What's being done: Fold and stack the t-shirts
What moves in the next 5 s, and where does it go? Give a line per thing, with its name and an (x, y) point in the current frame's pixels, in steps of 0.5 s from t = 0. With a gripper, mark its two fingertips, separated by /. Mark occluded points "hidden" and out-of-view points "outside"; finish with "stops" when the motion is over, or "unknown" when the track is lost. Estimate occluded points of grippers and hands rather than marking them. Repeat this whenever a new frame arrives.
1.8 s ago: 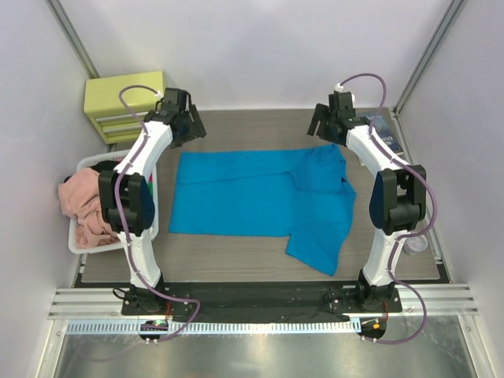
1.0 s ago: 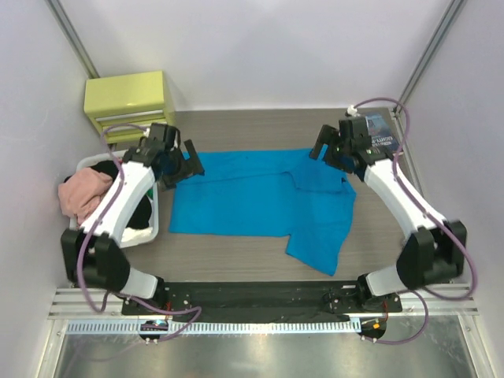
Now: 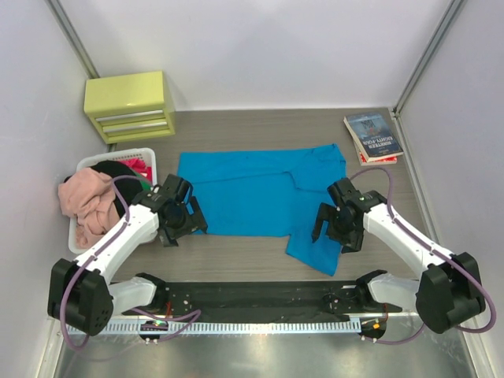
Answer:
blue t-shirt: (268, 201) (268, 201) (268, 201) (268, 199) (271, 187) (275, 171) (275, 163) stops
robot's left gripper: (181, 244)/(205, 231) (184, 242)/(207, 230) (206, 154)/(228, 142) (197, 161)/(216, 150) (199, 161)/(218, 149) (206, 141)/(223, 128) (208, 134)/(223, 121) (195, 113)/(214, 99) (185, 190)/(201, 174) (182, 197)/(195, 186) (183, 197)/(192, 188)
robot's right gripper: (314, 241)/(340, 251) (311, 239)/(337, 249) (295, 143)/(320, 152) (296, 153)/(318, 160) (297, 146)/(318, 154) (299, 122)/(318, 130) (298, 119)/(318, 127) (306, 100)/(328, 108) (327, 173)/(348, 187) (328, 200)/(347, 216) (327, 200)/(345, 216)

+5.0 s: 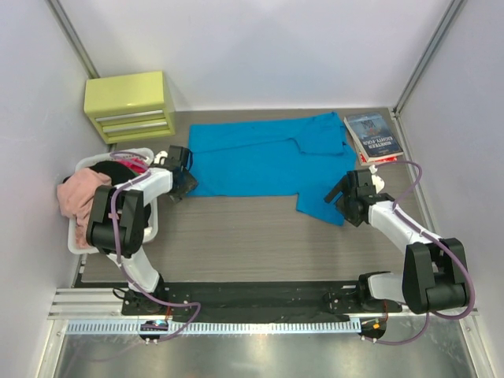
blue t-shirt: (275, 161) (275, 161) (275, 161) (275, 161) (275, 161) (275, 161) (276, 161) (275, 157) (273, 151) (273, 149) (272, 147)
robot's left gripper: (183, 197)/(193, 188) (184, 195)/(189, 190) (187, 191)/(187, 191) (187, 191)/(187, 191) (187, 191)/(187, 191) (187, 192)/(187, 192) (188, 192)/(188, 192) (186, 176)/(186, 176) (185, 172)/(185, 172) (184, 166)/(184, 166) (185, 166)/(185, 166)
robot's right gripper: (327, 200)/(345, 216) (329, 200)/(346, 215) (330, 201)/(348, 218) (334, 214)/(348, 228) (336, 216)/(344, 224) (339, 220)/(342, 223) (342, 215)/(342, 215) (350, 180)/(350, 180) (358, 157)/(358, 157) (357, 144)/(357, 144) (353, 135)/(353, 135)

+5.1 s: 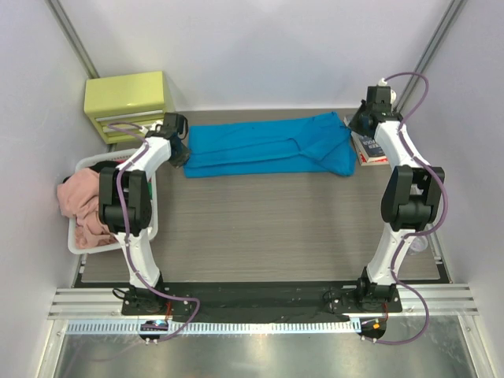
robot's left gripper: (185, 163)/(185, 163) (185, 157)/(185, 157) (185, 155)/(185, 155) (185, 156)/(185, 156) (185, 154)/(185, 154) (185, 156)/(185, 156) (186, 151)/(186, 151) (187, 149)/(187, 149) (188, 148)/(188, 148) (187, 143)/(190, 141) (180, 132)/(200, 118)
robot's right gripper: (353, 127)/(353, 127) (349, 122)/(349, 122) (343, 114)/(343, 114) (339, 121)/(339, 121) (335, 113)/(335, 113) (333, 111)/(333, 111) (332, 109)/(332, 109) (334, 106)/(334, 106) (338, 113)/(338, 113) (338, 108)/(338, 108) (326, 87)/(346, 94)

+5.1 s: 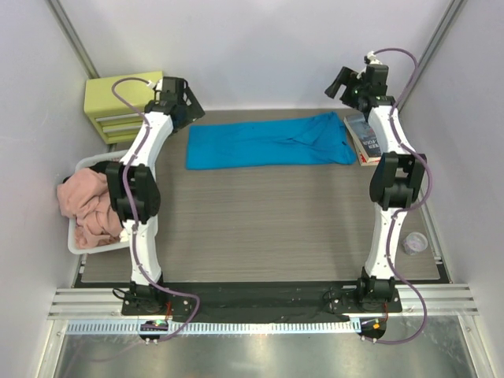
blue t-shirt: (271, 142) (271, 142) (271, 142) (270, 150) (272, 180) (273, 203) stops
robot's left gripper: (181, 129)/(201, 116) (207, 147)/(229, 136) (208, 156)/(227, 145) (204, 163)/(223, 151) (200, 196)/(220, 182) (195, 223)/(216, 210) (192, 193)/(216, 181) (191, 196)/(216, 185) (191, 197)/(216, 185) (191, 201)/(216, 190) (193, 204)/(217, 193)
robot's right gripper: (326, 91)/(346, 99) (310, 131)/(330, 141) (312, 133)/(331, 144) (315, 142)/(335, 152) (321, 173)/(342, 184) (327, 200)/(349, 211) (315, 183)/(335, 198) (312, 194)/(327, 206) (312, 197)/(315, 199) (301, 180)/(302, 180) (282, 165)/(301, 169)

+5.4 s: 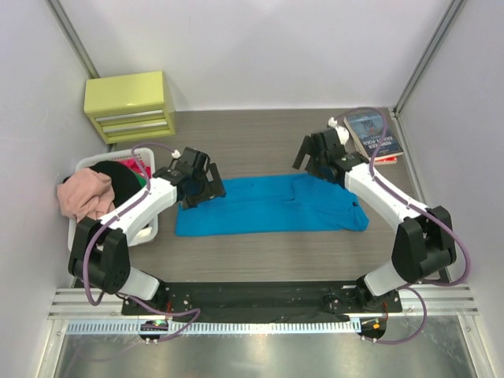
blue t-shirt: (271, 204) (271, 204) (271, 204) (272, 203) (272, 203) (272, 202) (262, 203) (260, 201) stops
robot's left gripper: (200, 205)/(223, 195) (204, 200)/(228, 191) (221, 175)/(241, 185) (232, 191)/(241, 211) (228, 197)/(238, 218) (230, 207)/(248, 222) (241, 233)/(266, 239) (253, 230)/(279, 230) (252, 229)/(278, 229) (224, 191)/(249, 182) (222, 204)/(244, 193)
robot's right gripper: (297, 165)/(321, 175) (306, 185)/(329, 197) (322, 179)/(338, 201) (327, 191)/(336, 215) (325, 192)/(335, 214) (320, 183)/(335, 201) (287, 140)/(305, 155) (261, 127)/(280, 138) (259, 129)/(279, 137) (265, 104)/(288, 108) (265, 143)/(286, 148)

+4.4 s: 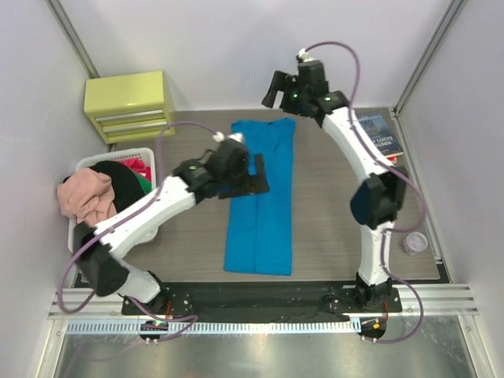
blue t-shirt: (260, 198) (260, 198) (260, 198) (260, 198) (260, 198) (260, 198) (260, 196) (261, 191) (262, 183) (262, 174) (262, 169)
robot's left gripper: (240, 193)/(268, 188) (222, 204)/(244, 193) (215, 230)/(237, 220) (214, 261)/(233, 250) (218, 269)/(232, 260) (223, 269)/(232, 262) (228, 267)/(228, 267) (233, 247)/(233, 247) (236, 210)/(236, 210) (236, 191)/(236, 191) (239, 178)/(239, 178)
robot's right gripper: (262, 103)/(286, 108) (262, 140)/(283, 145) (291, 207)/(312, 216) (293, 252)/(312, 263) (285, 267)/(298, 274) (283, 272)/(290, 275) (287, 275)/(288, 275) (284, 257)/(284, 257) (287, 208)/(287, 208) (288, 194)/(288, 194) (288, 180)/(288, 180)

